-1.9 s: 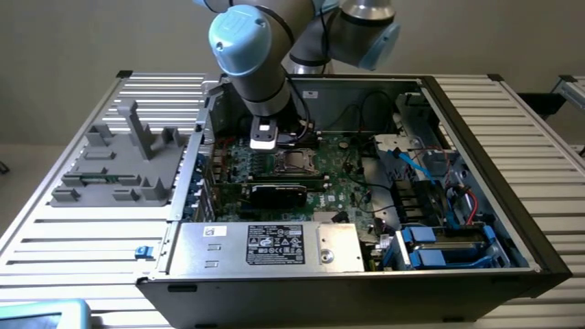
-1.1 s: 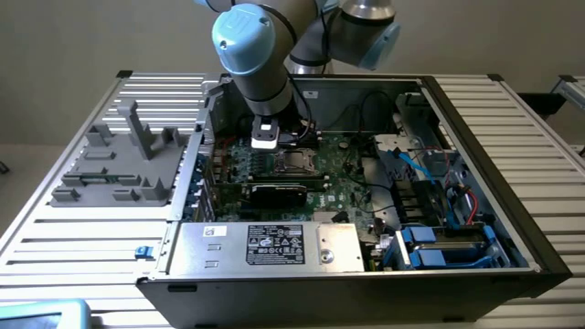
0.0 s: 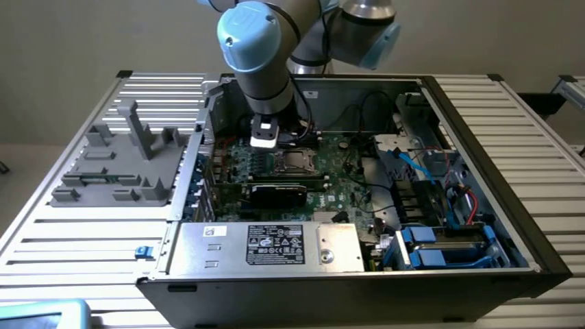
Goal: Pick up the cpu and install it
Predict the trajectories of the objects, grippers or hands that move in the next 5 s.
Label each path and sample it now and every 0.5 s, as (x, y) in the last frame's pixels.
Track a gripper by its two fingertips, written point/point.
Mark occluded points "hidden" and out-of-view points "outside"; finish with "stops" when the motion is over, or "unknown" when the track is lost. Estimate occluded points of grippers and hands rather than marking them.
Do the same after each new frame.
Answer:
thin metal CPU socket lever: (293, 148) (293, 148) (293, 148) (293, 147) (289, 144) (284, 141) stops
gripper: (287, 146)/(287, 146) (285, 145)/(285, 146) (283, 145)/(283, 145) (281, 145)/(281, 145) (279, 143)/(280, 143) stops

